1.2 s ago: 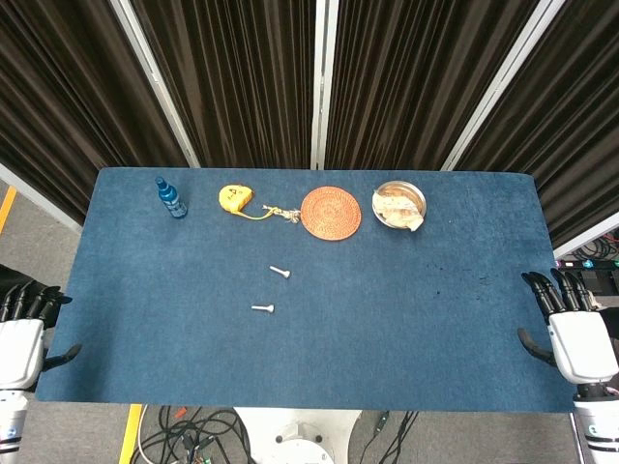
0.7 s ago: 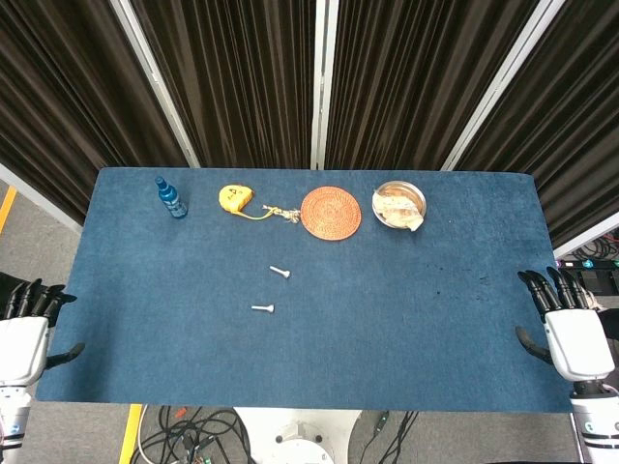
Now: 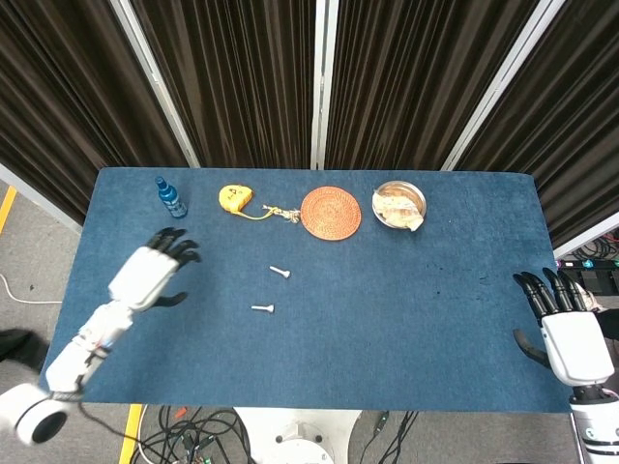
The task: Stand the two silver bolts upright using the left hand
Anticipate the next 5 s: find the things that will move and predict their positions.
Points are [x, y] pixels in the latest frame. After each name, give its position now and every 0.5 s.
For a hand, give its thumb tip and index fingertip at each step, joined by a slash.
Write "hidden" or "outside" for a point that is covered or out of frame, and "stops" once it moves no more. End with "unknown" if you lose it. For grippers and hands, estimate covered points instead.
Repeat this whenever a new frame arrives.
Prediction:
left robot hand: [187, 294]/[200, 260] [248, 278]/[265, 251] [266, 276]/[282, 251] [271, 276]/[286, 254] [272, 275]/[284, 257] [276, 271]/[286, 254] [284, 263]/[294, 242] [293, 258]/[303, 239] [300, 262]/[311, 244] [299, 267]/[311, 252] [272, 290]/[283, 269]
right robot hand: [515, 331]/[514, 276] [526, 329]/[527, 273] [531, 329]/[533, 273] [534, 329]/[537, 273] [536, 330]/[540, 274] [538, 332]/[543, 276] [542, 334]/[547, 278] [546, 335]/[552, 279] [549, 335]/[556, 279] [549, 334]/[556, 278] [540, 330]/[545, 274]

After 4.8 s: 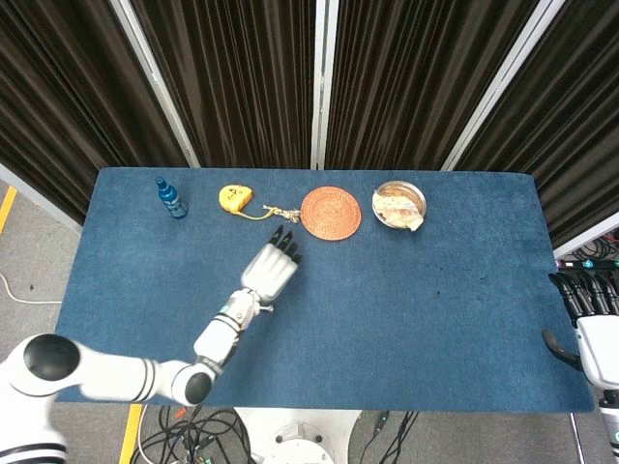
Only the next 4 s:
silver bolt: [263, 308] [263, 308] [263, 308] [263, 308] [262, 306] [256, 298] hidden hidden hidden
left robot hand: [288, 276]/[300, 258] [248, 312]/[257, 286] [254, 313]/[264, 291] [255, 313]/[262, 294] [254, 309]/[261, 290] [251, 296]/[259, 273] [259, 288]/[267, 267] [266, 290]/[275, 270] [264, 288]/[276, 265]

